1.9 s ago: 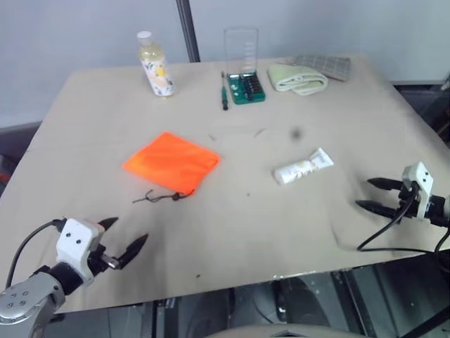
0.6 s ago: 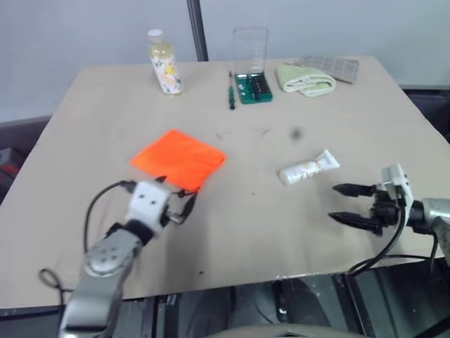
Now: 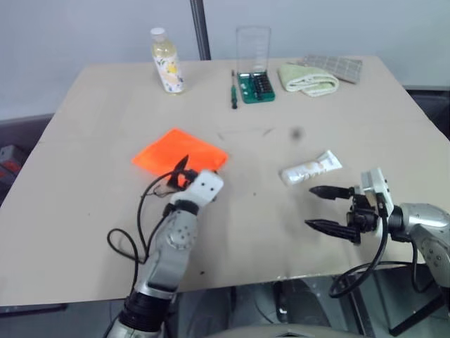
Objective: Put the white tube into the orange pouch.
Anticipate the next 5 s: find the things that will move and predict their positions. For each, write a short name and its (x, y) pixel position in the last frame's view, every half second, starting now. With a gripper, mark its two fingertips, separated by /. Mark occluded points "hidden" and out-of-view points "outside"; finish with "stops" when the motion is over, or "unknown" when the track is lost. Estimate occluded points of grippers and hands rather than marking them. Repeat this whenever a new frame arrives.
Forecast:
orange drawstring pouch: (181, 158) (183, 158) (184, 157) (183, 157) (183, 156) (182, 156) (182, 156) (183, 156) (187, 161) (191, 167) (193, 169)
left gripper: (188, 155)/(214, 171) (193, 151)/(219, 169) (199, 150)/(219, 168) (193, 149)/(214, 166) (184, 153)/(210, 168) (182, 157)/(203, 169) (182, 162)/(194, 168) (179, 164)/(186, 167) (184, 167)/(194, 174) (188, 169)/(203, 182) (192, 171)/(206, 186)
right gripper: (309, 189)/(304, 221) (313, 189)/(308, 220) (315, 189)/(310, 220) (317, 185)/(312, 216) (318, 184)/(312, 215) (319, 180)/(311, 209) (321, 172)/(310, 199) (324, 163)/(309, 189) (322, 159)/(310, 186) (320, 155)/(310, 183) (320, 154)/(310, 183)

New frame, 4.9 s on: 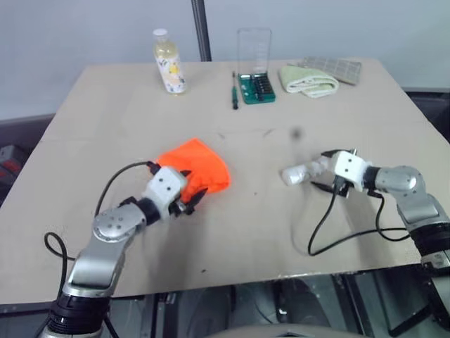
orange drawstring pouch: (194, 169) (188, 167) (186, 171) (184, 174) (184, 175) (184, 175) (184, 175) (184, 175) (185, 175) (188, 175) (191, 171)
white tube: (311, 169) (309, 169) (307, 167) (304, 165) (299, 163) (295, 162) (296, 163) (295, 159) (295, 157) (284, 163) (261, 181)
left gripper: (191, 170)/(208, 188) (195, 173)/(197, 178) (184, 171)/(186, 177) (175, 170)/(177, 175) (175, 170)/(177, 175) (177, 169)/(180, 174) (178, 169)/(180, 174) (179, 168)/(181, 173) (182, 172)/(184, 176) (192, 176)/(195, 180) (205, 175)/(207, 179)
right gripper: (321, 154)/(310, 182) (319, 156)/(309, 185) (316, 150)/(307, 179) (314, 148)/(306, 173) (307, 163)/(301, 175) (299, 168)/(296, 175) (305, 158)/(296, 170) (306, 157)/(292, 175) (302, 162)/(296, 171) (292, 170)/(288, 177) (273, 185)/(267, 194)

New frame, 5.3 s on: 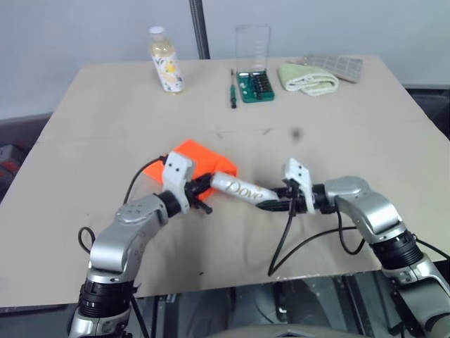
orange drawstring pouch: (193, 169) (192, 168) (200, 170) (193, 169) (191, 174) (197, 168) (196, 165) (193, 164) (195, 162) stops
white tube: (247, 192) (248, 192) (227, 177) (208, 165) (208, 171) (202, 173) (200, 173) (197, 173) (199, 168) (202, 164) (201, 163)
left gripper: (212, 174)/(214, 177) (214, 166)/(218, 168) (226, 180)/(230, 182) (224, 182)/(228, 185) (221, 178)/(224, 181) (222, 158)/(225, 161) (224, 154)/(226, 156) (217, 154)/(220, 156) (222, 149)/(225, 151) (226, 146)/(229, 148) (222, 144)/(225, 146)
right gripper: (261, 194)/(255, 205) (261, 195)/(255, 204) (241, 182)/(237, 189) (221, 173)/(218, 179) (229, 152)/(223, 175) (234, 185)/(224, 210) (223, 182)/(208, 204) (238, 199)/(231, 225) (222, 198)/(211, 223) (214, 195)/(200, 218) (195, 192)/(191, 199)

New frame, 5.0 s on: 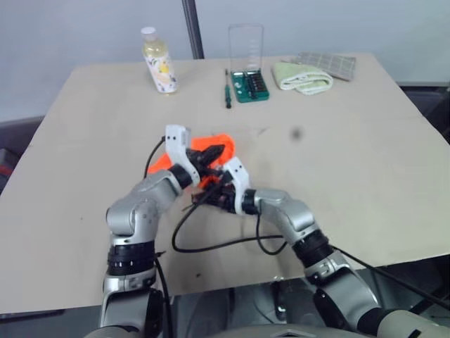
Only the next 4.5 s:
orange drawstring pouch: (195, 159) (194, 159) (197, 158) (203, 156) stops
left gripper: (222, 144)/(225, 146) (221, 142)/(224, 144) (207, 137)/(224, 145) (206, 112)/(222, 124) (238, 130)/(250, 147) (244, 118)/(258, 133) (245, 118)/(254, 128) (244, 126)/(248, 131) (230, 137)/(240, 147) (217, 147)/(232, 162)
right gripper: (195, 192)/(191, 199) (205, 194)/(202, 197) (227, 156)/(226, 161) (249, 134)/(249, 140) (252, 124)/(252, 128) (246, 114)/(247, 118) (245, 115)/(245, 119) (254, 102)/(251, 109) (276, 67)/(265, 83) (298, 32)/(280, 57)

